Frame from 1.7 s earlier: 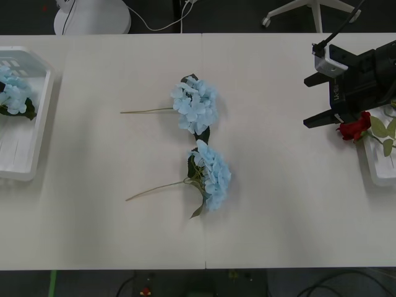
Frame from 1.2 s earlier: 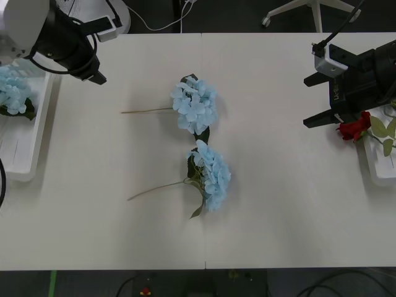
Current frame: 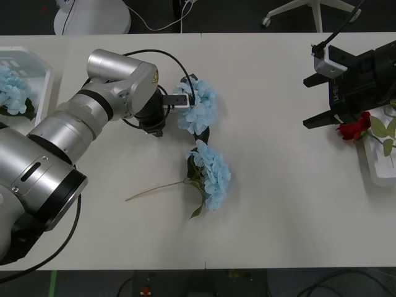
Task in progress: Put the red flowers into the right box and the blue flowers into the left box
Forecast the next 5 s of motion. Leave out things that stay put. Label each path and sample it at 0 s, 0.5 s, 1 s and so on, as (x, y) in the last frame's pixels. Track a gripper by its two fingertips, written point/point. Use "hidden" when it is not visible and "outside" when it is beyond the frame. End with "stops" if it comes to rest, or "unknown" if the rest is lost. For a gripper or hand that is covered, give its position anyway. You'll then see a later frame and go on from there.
blue hydrangea flower: (191, 107) (192, 110) (193, 116) (199, 93) (138, 39) (20, 17) hidden (16, 93) stops
left gripper: (159, 135)/(156, 108) (159, 135)/(156, 113) (158, 130)/(157, 120) (165, 108)/(163, 104) (109, 70)/(107, 66) outside outside outside outside (11, 98)/(0, 69) (103, 156)/(94, 129)

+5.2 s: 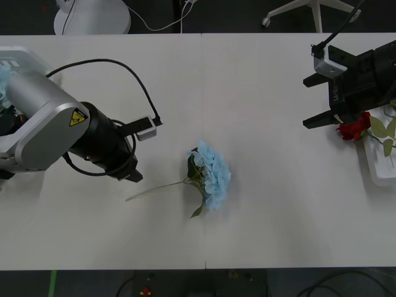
blue hydrangea flower: (204, 178) (204, 178) (204, 178) (202, 163) (189, 116) (32, 32) hidden hidden hidden hidden (49, 141)
left gripper: (140, 179)/(132, 153) (155, 203)/(148, 176) (173, 193)/(168, 173) (173, 177)/(171, 173) (157, 136)/(155, 132) (9, 71)/(7, 67) outside outside outside outside outside

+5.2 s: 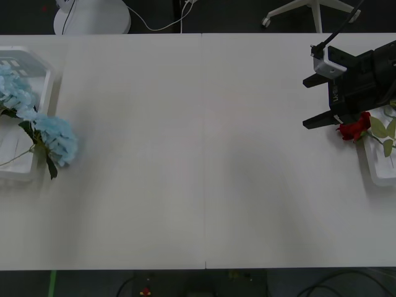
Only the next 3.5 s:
left gripper: outside outside (32, 24)/(17, 0) (71, 47)/(57, 20) (119, 76)/(106, 46) (114, 91)/(107, 53) (90, 99)/(86, 63) (97, 107)/(94, 76)

